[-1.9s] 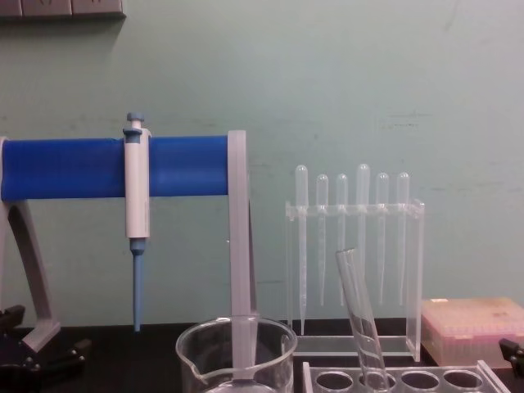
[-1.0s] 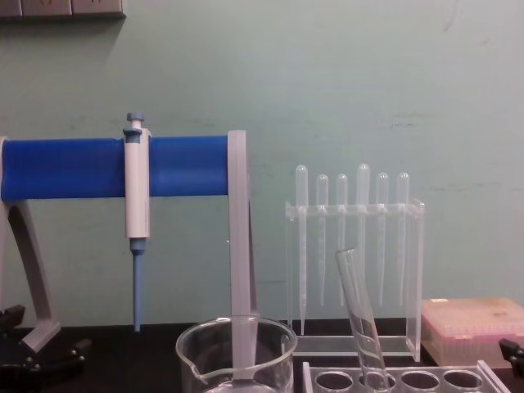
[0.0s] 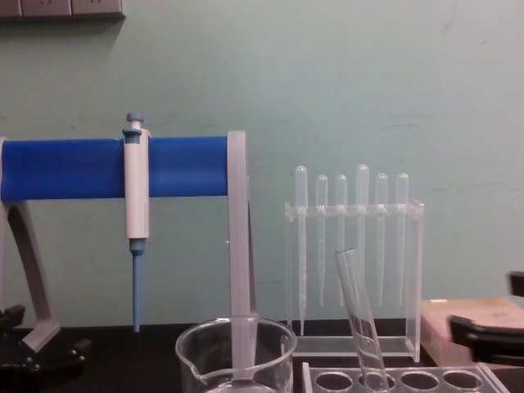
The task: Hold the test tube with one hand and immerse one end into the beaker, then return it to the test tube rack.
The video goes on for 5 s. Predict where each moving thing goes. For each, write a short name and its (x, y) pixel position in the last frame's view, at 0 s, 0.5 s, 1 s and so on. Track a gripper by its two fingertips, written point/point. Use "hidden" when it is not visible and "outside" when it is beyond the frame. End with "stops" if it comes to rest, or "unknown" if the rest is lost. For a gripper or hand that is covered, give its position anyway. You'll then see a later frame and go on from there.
glass test tube: (370, 359) (370, 359) (370, 359) (370, 356) (369, 345) (372, 281) (373, 251) stops
robot's right gripper: (459, 331)/(516, 284) (344, 316)/(394, 282) (331, 322)/(376, 293) (328, 318)/(355, 299) (333, 298)/(344, 292) (346, 208)/(358, 204) (348, 187)/(360, 184) stops

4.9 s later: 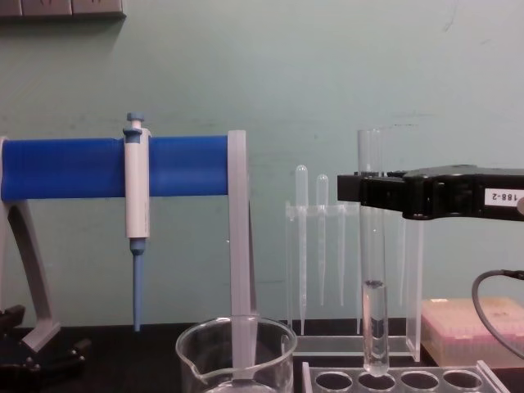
glass test tube: (373, 253) (373, 253) (373, 253) (373, 253) (368, 250) (312, 224) (241, 233) (242, 298) (242, 332) stops
robot's right gripper: (347, 190)/(359, 186) (347, 190)/(359, 186) (347, 190)/(359, 186) (347, 190)/(359, 186) (347, 190)/(359, 186) (290, 146)/(303, 142) (217, 166)/(231, 162) (217, 260)/(230, 253) (217, 276)/(230, 270) stops

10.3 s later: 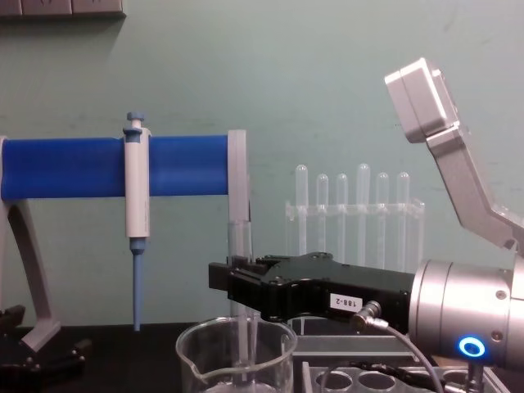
glass test tube: (243, 332) (243, 332) (243, 332) (243, 332) (243, 332) (243, 332) (243, 332) (243, 332) (243, 332) (243, 332) (242, 311)

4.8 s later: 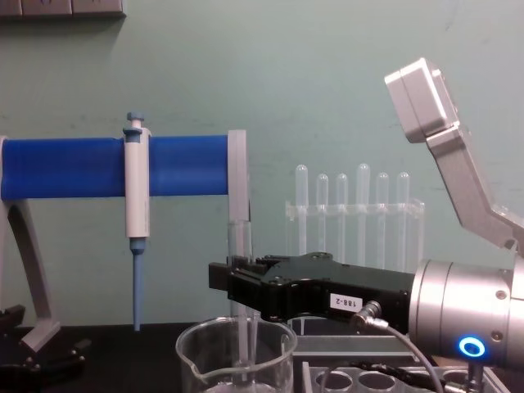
glass test tube: (243, 332) (239, 280) (266, 216) (322, 186) (351, 238) (381, 291) (377, 322) (373, 348) (367, 358) stops
robot's right gripper: (217, 276)/(230, 269) (214, 257)/(227, 251) (224, 140)/(237, 136) (338, 129)/(350, 126) (363, 214)/(375, 209) (355, 231)/(367, 225) (350, 263)/(361, 256) (345, 295)/(356, 287) (356, 318)/(385, 297) (491, 329)/outside outside

